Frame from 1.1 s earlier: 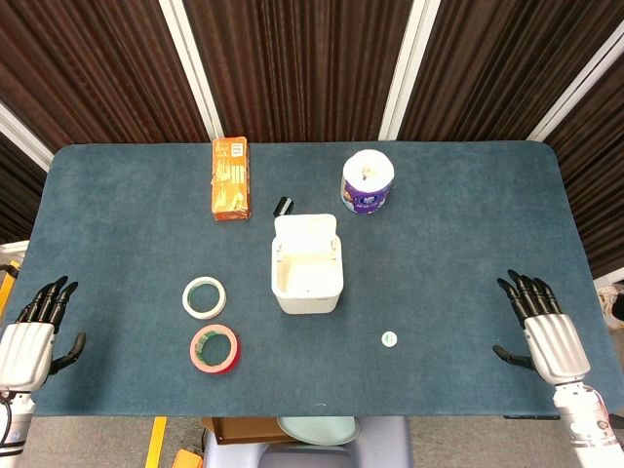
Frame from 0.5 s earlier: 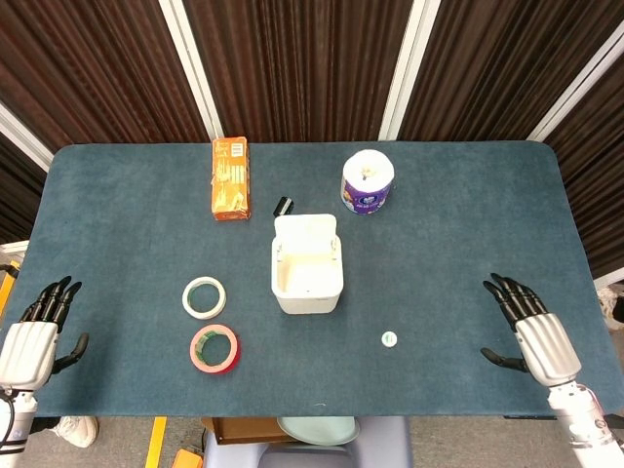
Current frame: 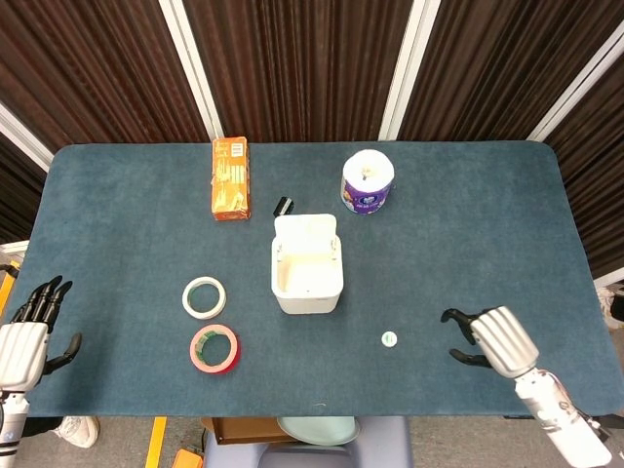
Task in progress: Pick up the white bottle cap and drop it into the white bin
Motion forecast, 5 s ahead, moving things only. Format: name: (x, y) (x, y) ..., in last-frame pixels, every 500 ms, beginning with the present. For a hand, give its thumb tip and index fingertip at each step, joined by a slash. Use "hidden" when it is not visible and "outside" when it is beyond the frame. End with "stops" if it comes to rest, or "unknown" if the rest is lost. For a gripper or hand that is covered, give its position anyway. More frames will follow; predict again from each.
white bottle cap: (389, 339) (389, 339) (389, 339) (387, 338) (385, 336) (387, 337) (393, 328) (379, 304) (354, 277) hidden hidden
right robot hand: (451, 352)/(443, 320) (425, 350)/(410, 320) (408, 350)/(393, 323) (393, 344)/(383, 326) (389, 344)/(379, 328) (390, 345)/(383, 329) (395, 337)/(390, 321) (381, 314)/(377, 295) (347, 285)/(340, 262) (323, 280)/(310, 247) (379, 280)/(368, 228)

